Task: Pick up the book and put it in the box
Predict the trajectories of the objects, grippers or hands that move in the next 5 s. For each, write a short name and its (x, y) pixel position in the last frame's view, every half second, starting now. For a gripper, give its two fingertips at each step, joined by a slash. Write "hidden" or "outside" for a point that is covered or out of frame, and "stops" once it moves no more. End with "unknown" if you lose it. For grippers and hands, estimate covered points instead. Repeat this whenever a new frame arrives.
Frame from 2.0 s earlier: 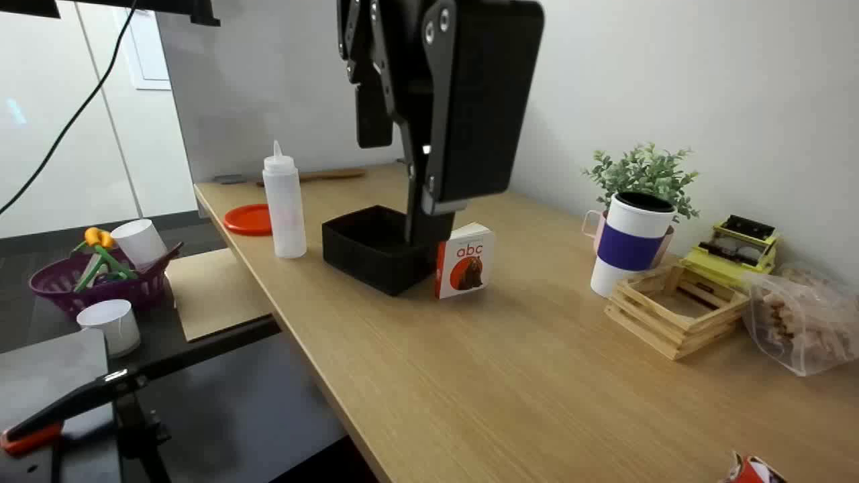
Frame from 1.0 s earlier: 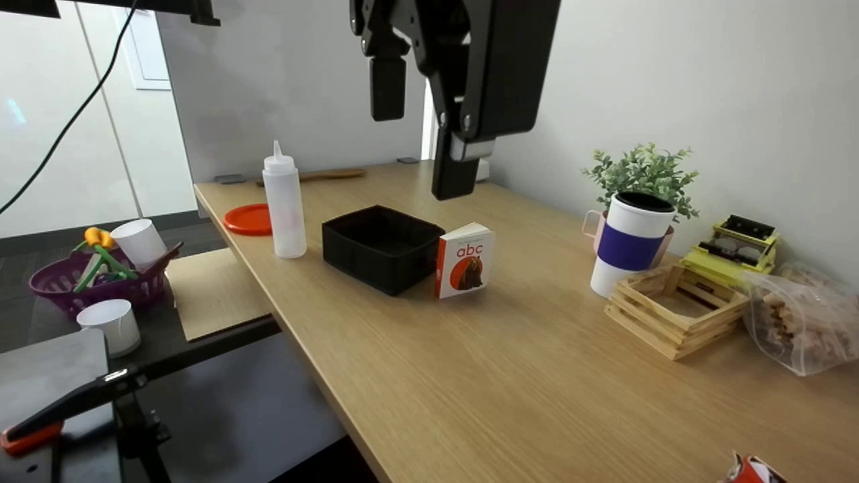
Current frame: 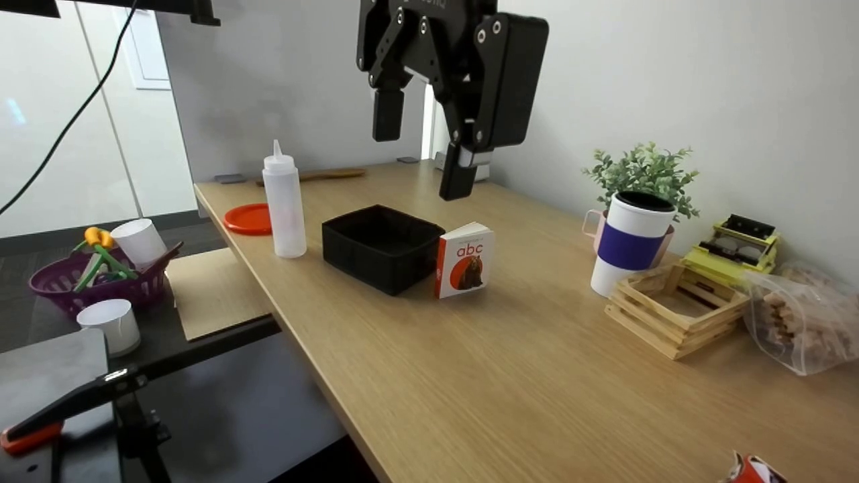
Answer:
gripper: (455, 196)/(388, 144) (458, 192)/(389, 147) (462, 182)/(392, 144) (473, 173)/(402, 141) (480, 165)/(412, 134) (483, 165)/(418, 135) (487, 186)/(428, 156) (512, 205)/(454, 174) (513, 205)/(456, 174) (503, 197)/(452, 164) (478, 210)/(433, 179)

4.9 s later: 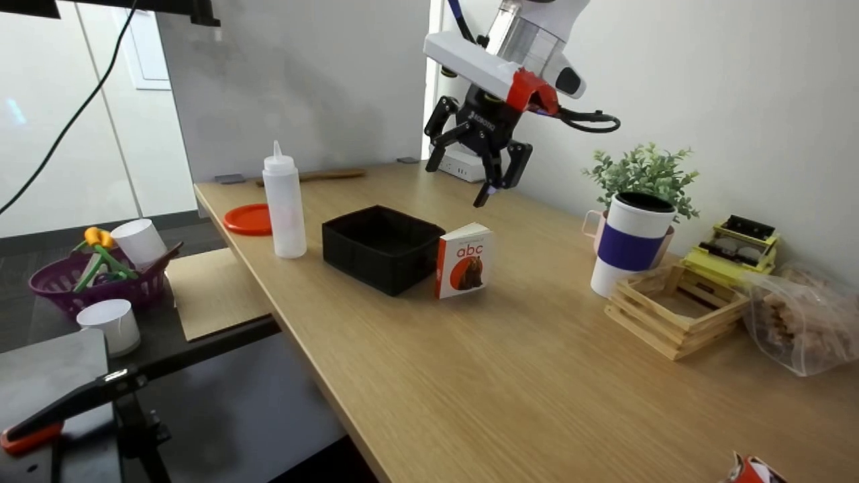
gripper: (478, 206)/(433, 174) (487, 232)/(444, 205) (492, 238)/(449, 211) (501, 257)/(459, 228) (493, 247)/(459, 222) (475, 233)/(460, 222) (483, 236)/(450, 211) (481, 240)/(442, 210) (479, 253)/(441, 222) (482, 253)/(446, 223) (470, 247)/(454, 234)

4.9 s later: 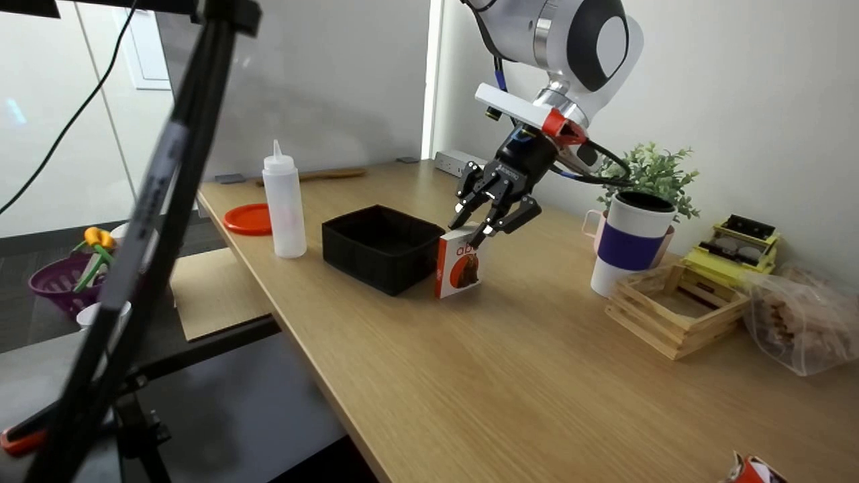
white and orange abc book: (462, 260) (459, 258) (462, 254) (469, 223) (456, 190) (428, 194) (403, 199) (402, 210) (402, 220) (406, 225) (411, 228)
gripper: (472, 249)/(452, 232) (466, 241)/(460, 237) (468, 238)/(463, 234) (474, 204)/(469, 200) (457, 165)/(452, 162) (424, 164)/(418, 161) (405, 177)/(399, 173) (407, 185)/(400, 181) (414, 194)/(406, 190) (419, 201)/(412, 197) (422, 203)/(416, 200)

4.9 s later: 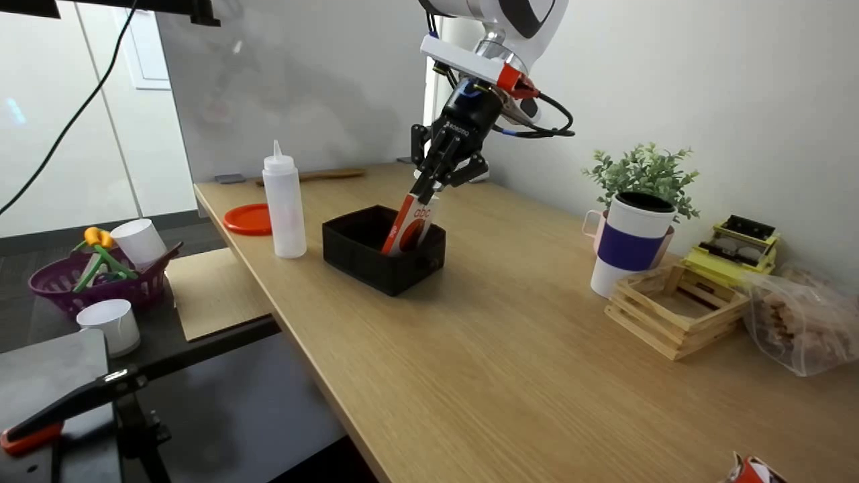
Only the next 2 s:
gripper: (421, 204)/(415, 200) (431, 205)/(411, 193) (450, 204)/(406, 179) (458, 177)/(412, 155) (456, 159)/(410, 138)

